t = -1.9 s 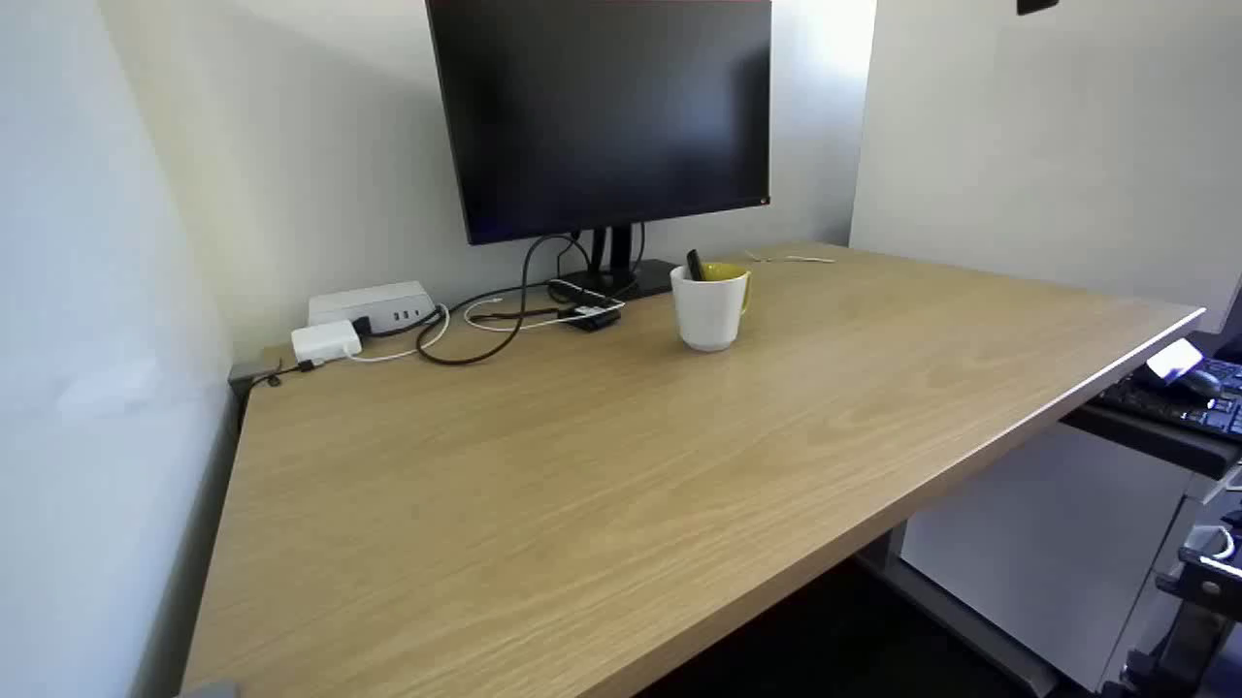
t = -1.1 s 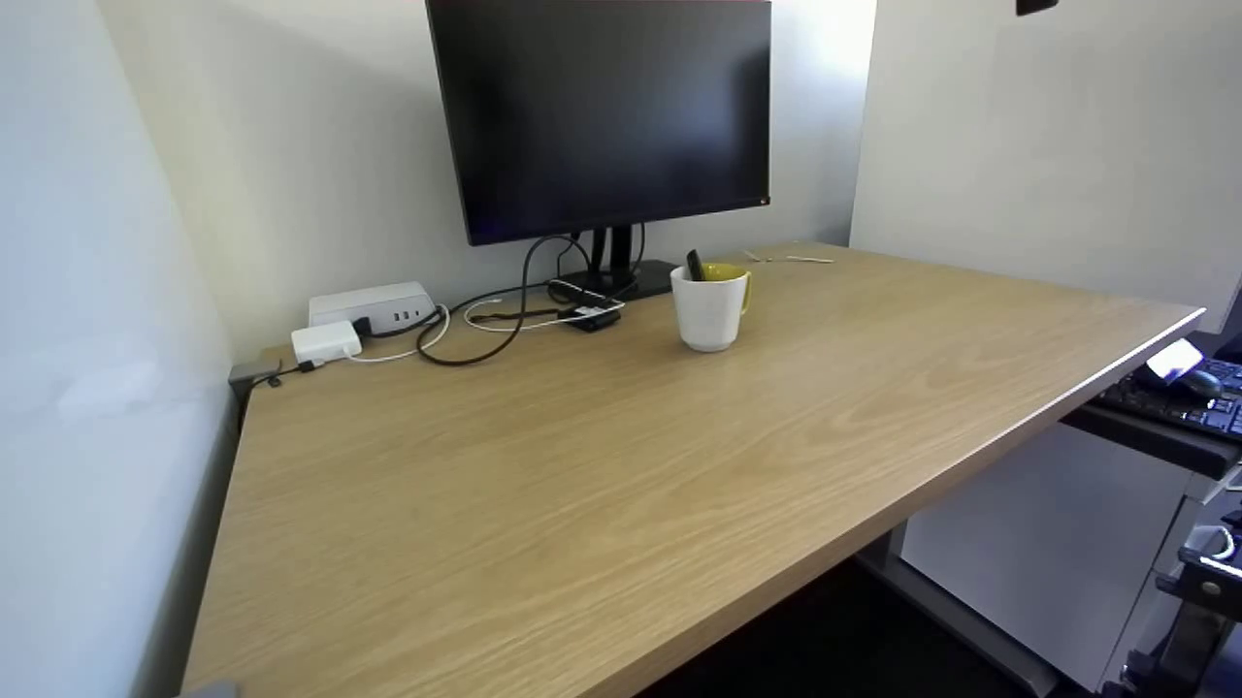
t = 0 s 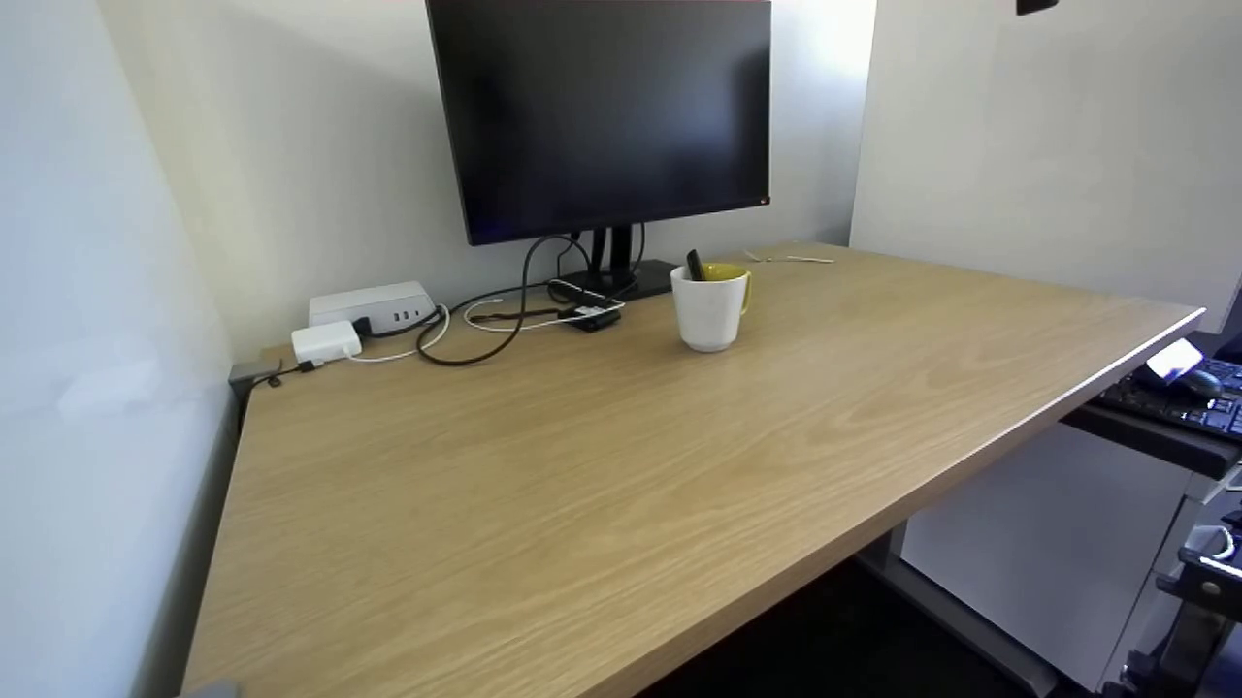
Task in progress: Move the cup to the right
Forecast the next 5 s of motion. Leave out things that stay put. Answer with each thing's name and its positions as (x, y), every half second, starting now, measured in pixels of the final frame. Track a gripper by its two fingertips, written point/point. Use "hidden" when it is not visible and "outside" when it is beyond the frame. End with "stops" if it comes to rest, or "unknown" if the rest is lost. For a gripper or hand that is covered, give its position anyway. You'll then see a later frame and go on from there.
gripper: outside/(1039, 0) (1065, 29)/(981, 60) (933, 100)/(867, 127) (833, 162)/(782, 185) (773, 201)/(729, 220) (764, 206)/(720, 225) (764, 206)/(720, 225) (764, 207)/(720, 227) (750, 226)/(711, 247) (725, 248)/(693, 269) (711, 271)/(685, 293)

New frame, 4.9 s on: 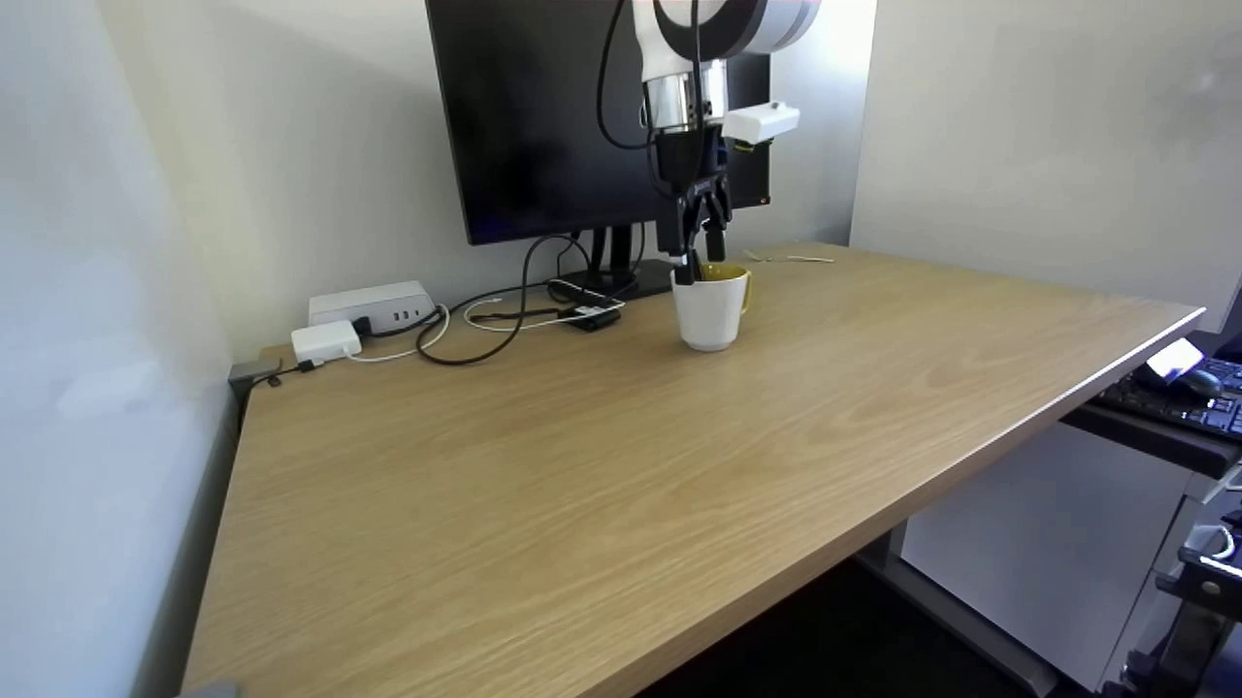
white mug with yellow handle: (710, 306) (710, 306) (702, 306) (693, 306) (703, 300) (712, 270) (760, 249) (814, 238) (859, 254) (904, 271) (938, 285)
black marker: (704, 293) (704, 293) (698, 293) (691, 293) (699, 288) (708, 259) (755, 237) (808, 226) (853, 242) (897, 258) (930, 271)
gripper: (714, 262)/(687, 283) (703, 289)/(681, 310) (689, 303)/(678, 314) (682, 302)/(679, 304) (686, 296)/(683, 299) (687, 262)/(683, 264) (732, 230)/(727, 232) (788, 227)/(782, 228) (860, 248)/(854, 250) (897, 266)/(891, 268) (906, 271)/(900, 273)

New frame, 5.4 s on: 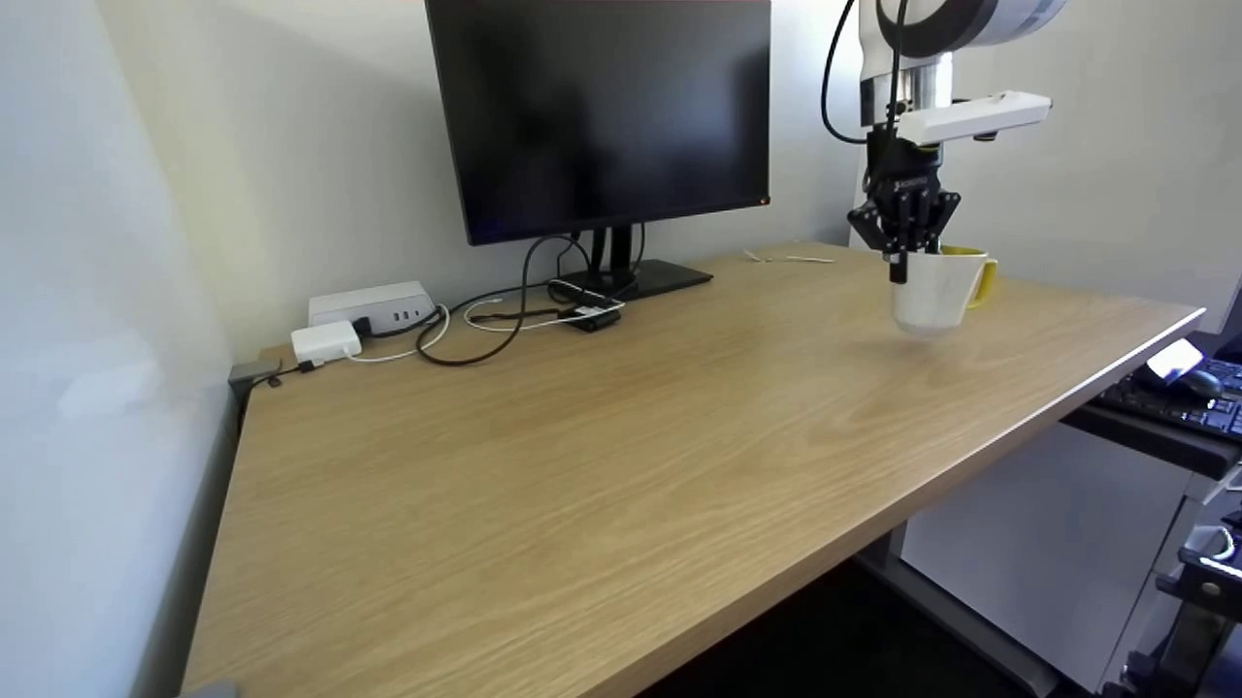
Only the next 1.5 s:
gripper: (907, 280)/(900, 281) (902, 295)/(895, 297) (907, 281)/(872, 290) (910, 225)/(851, 235)

